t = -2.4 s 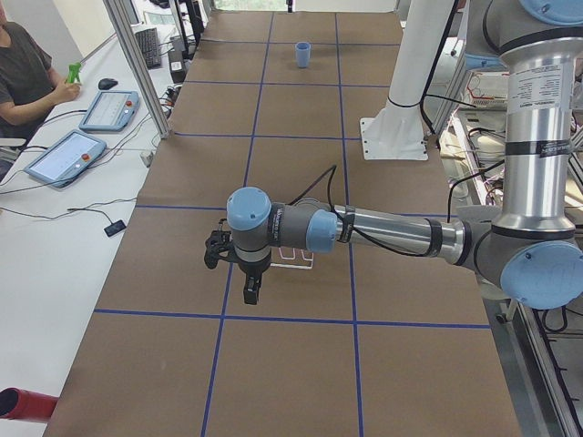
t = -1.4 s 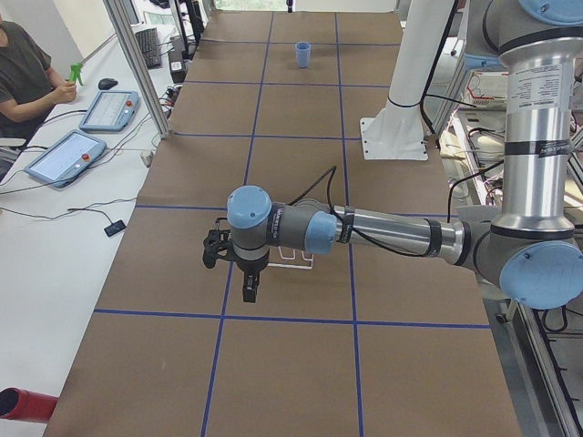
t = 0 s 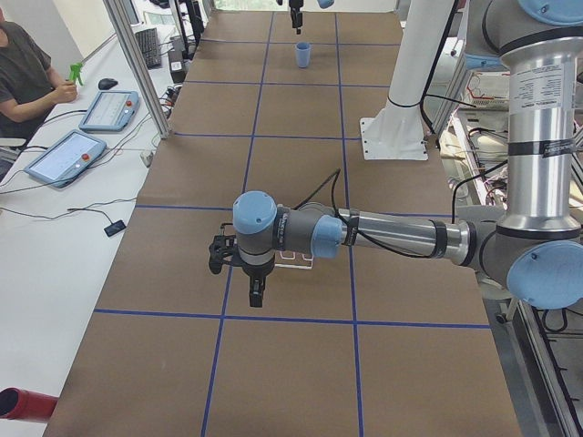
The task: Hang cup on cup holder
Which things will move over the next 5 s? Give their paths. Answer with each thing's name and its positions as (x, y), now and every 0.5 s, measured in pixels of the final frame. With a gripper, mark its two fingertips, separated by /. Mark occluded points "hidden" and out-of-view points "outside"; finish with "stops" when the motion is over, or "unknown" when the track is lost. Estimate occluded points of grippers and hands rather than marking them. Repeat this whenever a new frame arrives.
light blue cup: (302, 55) (302, 55) (302, 55) (302, 55) (295, 52) (283, 49) (272, 46) (278, 46) (284, 46) (290, 43) (296, 38)
robot's left gripper: (258, 302)/(262, 271) (258, 302)/(262, 270) (258, 301)/(262, 270) (259, 298)/(263, 266) (263, 284)/(268, 253) (246, 247)/(250, 216) (242, 199)/(243, 169) (255, 148)/(253, 119) (269, 115)/(266, 86) (282, 97)/(278, 69) (293, 87)/(288, 60)
robot's right gripper: (300, 38)/(295, 32) (303, 44)/(298, 38) (304, 49)/(299, 43) (302, 50)/(301, 48) (300, 45)/(300, 44) (287, 41)/(287, 40) (276, 40)/(276, 40) (276, 45)/(277, 45) (286, 47)/(286, 47) (295, 45)/(296, 46) (302, 41)/(302, 42)

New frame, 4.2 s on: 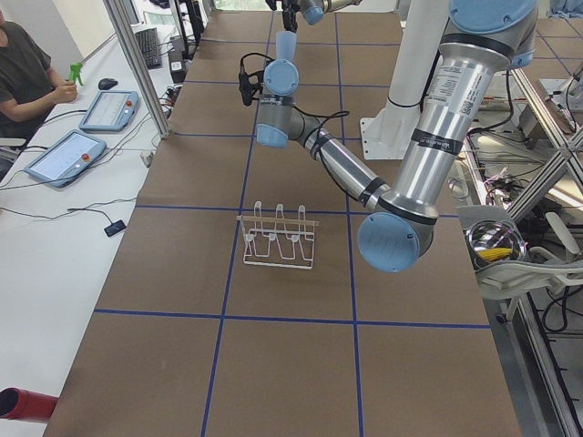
light blue cup: (286, 46) (293, 41) (299, 35) (305, 29) (310, 27) (315, 25) (315, 26) stops
robot's left gripper: (274, 105)/(270, 77) (288, 92)/(283, 65) (295, 81)/(289, 54) (305, 66)/(297, 41) (310, 53)/(301, 28) (314, 51)/(305, 27) (317, 52)/(308, 28) (318, 52)/(310, 29) stops
robot's right gripper: (290, 46)/(290, 46) (299, 44)/(299, 45) (305, 40)/(306, 41) (312, 35)/(312, 36) (320, 33)/(321, 34) (323, 31)/(323, 31) (322, 32)/(323, 33) (322, 35)/(323, 35) (323, 37)/(324, 38) (322, 38)/(324, 41) (313, 31)/(327, 50)

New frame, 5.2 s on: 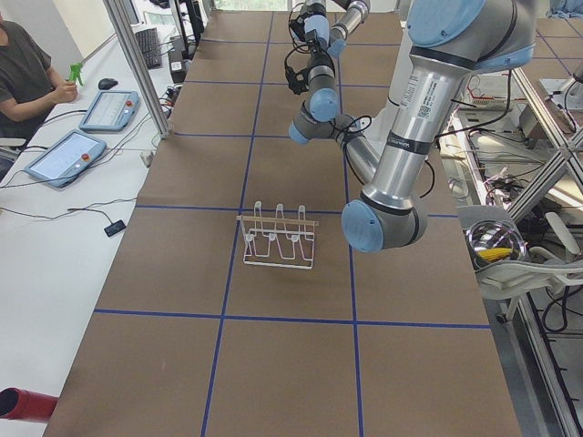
light blue cup: (316, 30) hidden hidden hidden (248, 164) (250, 172) (251, 183) (249, 187) (246, 190) (250, 193) (254, 197)
robot's left gripper: (320, 50)/(313, 32) (313, 59)/(307, 41) (283, 80)/(278, 58) (261, 119)/(259, 96) (248, 153)/(249, 131) (252, 182)/(254, 161) (250, 189)/(252, 169) (240, 198)/(245, 179) (242, 194)/(247, 176) (247, 195)/(252, 177) (250, 198)/(255, 181)
robot's right gripper: (309, 31)/(323, 50) (293, 28)/(304, 48) (280, 26)/(286, 42) (271, 22)/(272, 31) (271, 23)/(270, 26) (272, 27)/(270, 27) (274, 29)/(272, 28) (271, 28)/(269, 25) (270, 29)/(266, 23) (270, 25)/(264, 18) (271, 24)/(265, 17)

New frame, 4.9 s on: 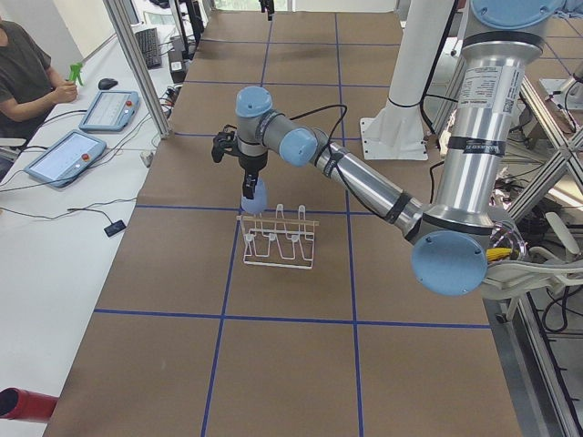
light blue cup: (254, 197) (256, 199) (258, 201) (261, 204) (261, 209) (259, 216) (260, 216) (262, 216) (263, 216) hidden hidden
robot's left gripper: (250, 198)/(254, 181) (252, 198)/(257, 181) (254, 202)/(259, 186) (257, 206)/(262, 191) (257, 211)/(262, 196) (258, 213)/(263, 197) (254, 204)/(261, 184) (235, 206)/(246, 185) (234, 259)/(244, 235) (236, 287)/(242, 258) (247, 289)/(251, 258)
robot's right gripper: (271, 24)/(265, 17) (271, 24)/(265, 17) (271, 24)/(264, 17) (271, 24)/(264, 17) (271, 24)/(264, 17) (271, 24)/(264, 17) (271, 24)/(264, 16) (270, 20)/(264, 13) (276, 14)/(271, 6) (281, 14)/(276, 5) (283, 15)/(278, 7)

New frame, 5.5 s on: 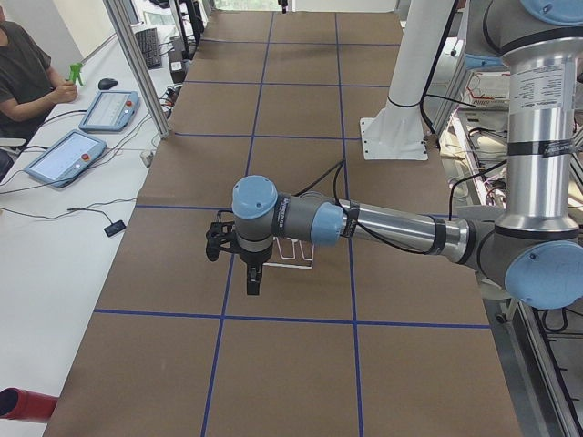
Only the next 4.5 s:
robot's left gripper: (254, 290)/(258, 259) (255, 293)/(258, 261) (251, 289)/(255, 258) (253, 294)/(256, 262) (253, 295)/(256, 264) (256, 301)/(258, 269) (262, 316)/(266, 284) (267, 320)/(270, 287) (262, 313)/(267, 281) (259, 310)/(265, 279)

